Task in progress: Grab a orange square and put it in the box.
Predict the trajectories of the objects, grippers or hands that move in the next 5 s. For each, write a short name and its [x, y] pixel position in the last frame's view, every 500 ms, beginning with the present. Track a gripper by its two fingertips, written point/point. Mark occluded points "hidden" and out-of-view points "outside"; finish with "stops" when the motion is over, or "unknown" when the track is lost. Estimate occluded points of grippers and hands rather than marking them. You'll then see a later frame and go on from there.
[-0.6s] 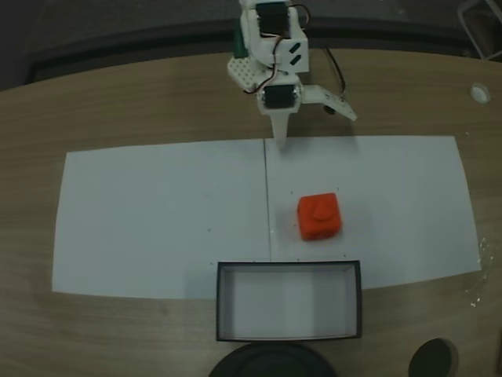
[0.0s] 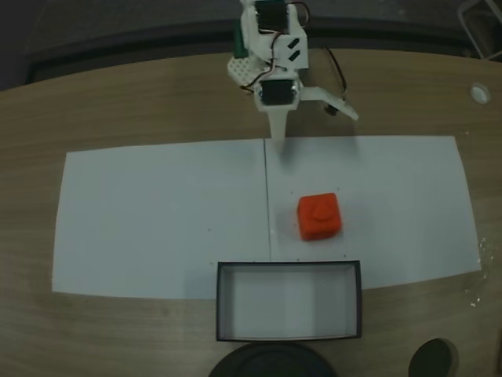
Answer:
orange block: [319, 217] [319, 217] [319, 217] [319, 217] [345, 220] [335, 259] [287, 300] [283, 300] [280, 300] stops
gripper: [280, 160]/[280, 160] [297, 144]/[294, 135] [338, 185]/[328, 161] [322, 223]/[316, 197] [338, 233]/[333, 219] [313, 300]/[310, 286] [291, 309]/[290, 286] [327, 228]/[324, 218] outside/[303, 0] [275, 65]/[275, 65] [274, 160]/[274, 160]

